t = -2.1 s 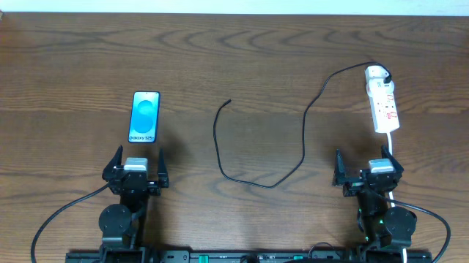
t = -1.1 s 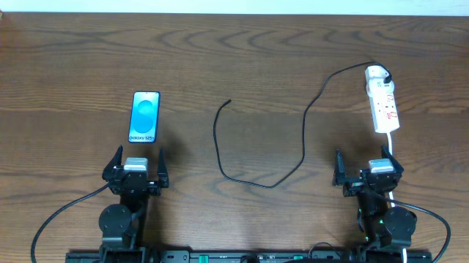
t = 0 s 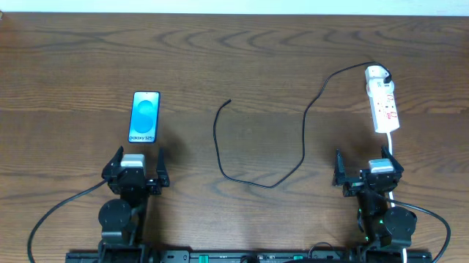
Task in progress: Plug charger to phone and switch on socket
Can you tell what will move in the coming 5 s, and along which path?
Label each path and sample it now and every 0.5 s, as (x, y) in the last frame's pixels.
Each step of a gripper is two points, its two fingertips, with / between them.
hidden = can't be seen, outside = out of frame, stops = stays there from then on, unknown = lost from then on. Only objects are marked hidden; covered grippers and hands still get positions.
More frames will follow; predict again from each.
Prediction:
robot's left gripper: (122, 149)/(158, 151) (126, 120)/(163, 127) (135, 98)/(170, 104) (137, 82)/(168, 83) (127, 87)/(156, 84) (123, 105)/(152, 102) (129, 115)/(157, 113) (128, 113)/(157, 111) (131, 114)/(159, 113) (133, 116)/(161, 115) (135, 116)/(158, 115)

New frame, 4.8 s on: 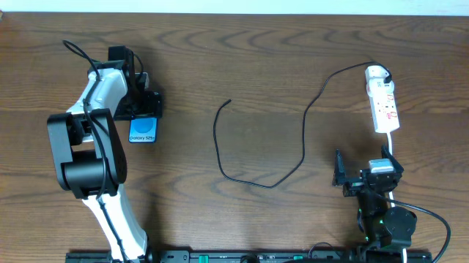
blue-screen smartphone: (144, 117) (144, 118) (144, 119) (144, 117) (153, 122) (165, 121) (175, 119) (185, 116) (195, 110) (197, 107) (201, 109)
robot's left gripper: (133, 116)/(160, 115) (135, 116)/(158, 115) (135, 118)/(158, 117) (136, 115)/(158, 112) (146, 123)/(168, 114) (163, 126)/(180, 112) (173, 130)/(187, 110) (183, 127)/(193, 104) (192, 121)/(197, 96) (194, 121)/(198, 95) (199, 123)/(204, 97)

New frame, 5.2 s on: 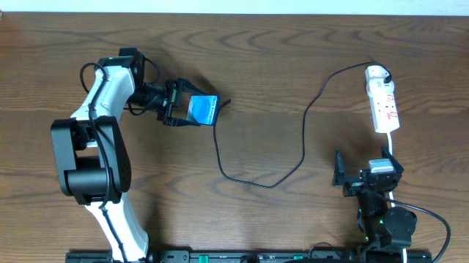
blue-screen smartphone: (202, 110) (205, 106) (207, 103) (207, 103) (207, 102) (207, 102) (207, 101) (206, 99) (197, 101) (186, 106) (184, 105)
robot's left gripper: (199, 122)/(205, 97) (202, 120)/(206, 94) (204, 117)/(208, 91) (205, 116)/(208, 90) (205, 116)/(208, 89) (205, 116)/(208, 89) (205, 114)/(208, 88) (204, 113)/(208, 86) (196, 114)/(200, 89) (182, 117)/(188, 94) (182, 116)/(188, 93)
robot's right gripper: (343, 150)/(384, 146) (341, 151)/(381, 146) (339, 146)/(378, 141) (335, 126)/(373, 118) (325, 115)/(360, 104) (337, 95)/(367, 83) (335, 80)/(358, 70) (326, 65)/(347, 55) (299, 71)/(318, 61) (272, 69)/(284, 70) (218, 86)/(233, 92)

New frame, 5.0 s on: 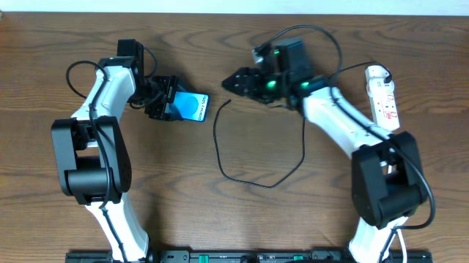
blue-screen smartphone: (184, 105) (184, 105) (184, 105) (184, 105) (186, 99) (198, 81) (210, 60) (201, 61) (189, 71) stops
robot's left gripper: (182, 116)/(188, 93) (182, 116)/(188, 93) (185, 117)/(191, 93) (184, 117)/(191, 93) (184, 112)/(189, 88) (176, 93)/(184, 63) (184, 79)/(190, 51) (184, 76)/(187, 52) (181, 72)/(183, 57) (180, 71)/(183, 58) (181, 65)/(181, 64)
robot's right gripper: (220, 85)/(236, 91) (195, 97)/(209, 102) (185, 105)/(194, 108) (190, 106)/(190, 106) (190, 99)/(190, 99) (212, 79)/(212, 79) (219, 59)/(219, 59) (202, 63)/(202, 63) (193, 68)/(193, 68) stops

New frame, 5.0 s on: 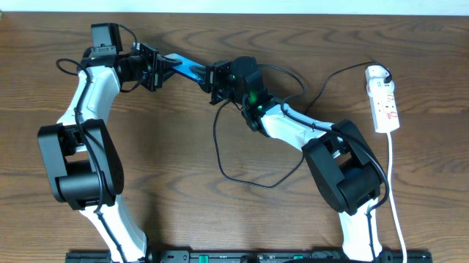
blue-screen smartphone: (188, 69) (185, 69) (183, 66) (162, 52) (144, 52) (144, 52) (145, 52) (147, 52) (158, 53) stops
robot's left gripper: (181, 65)/(181, 64) (180, 66)/(180, 64) (176, 60)/(176, 59) (157, 46)/(157, 45) (139, 46)/(139, 45) (139, 46)/(139, 45) (139, 46)/(139, 45) (141, 46)/(141, 45) (154, 46)/(154, 45) (155, 46)/(155, 46) (152, 44)/(152, 43)
robot's right gripper: (191, 69)/(191, 69) (190, 63)/(189, 76) (197, 52)/(198, 74) (229, 77)/(245, 95) (215, 109)/(229, 116) (205, 106)/(210, 110) (211, 100)/(213, 101) (219, 98)/(219, 98) (217, 100)/(217, 100) (213, 87)/(213, 87) (181, 106)/(181, 106)

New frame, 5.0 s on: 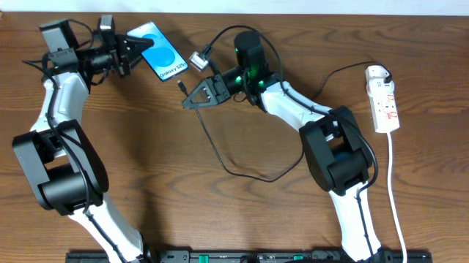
blue-screen smartphone: (158, 51) (153, 47) (149, 43) (147, 42) (145, 42) (145, 42) (145, 42) (145, 42) (145, 42) (151, 43) (161, 44)
black charger cable: (301, 135) (300, 134) (298, 133) (302, 136) (308, 140) (311, 142) (311, 142) (311, 142) (310, 141) (309, 140) (309, 137)
robot's left gripper: (153, 45)/(153, 44) (145, 39)/(145, 38) (147, 37)/(147, 36) (141, 36)/(141, 35) (141, 36)/(141, 35) (141, 36)/(141, 35) (141, 36)/(141, 35) (141, 36)/(141, 35) (141, 36)/(141, 35) (141, 36)/(141, 36) (158, 38)/(157, 37)
robot's right gripper: (183, 105)/(183, 105) (178, 102)/(178, 102) (176, 99)/(176, 99) (187, 110)/(187, 110) (218, 124)/(218, 124) (219, 119)/(227, 115) (224, 112)/(232, 112) (222, 114)/(229, 115) (224, 115)/(224, 115) (213, 105)/(213, 105) (201, 99)/(201, 99)

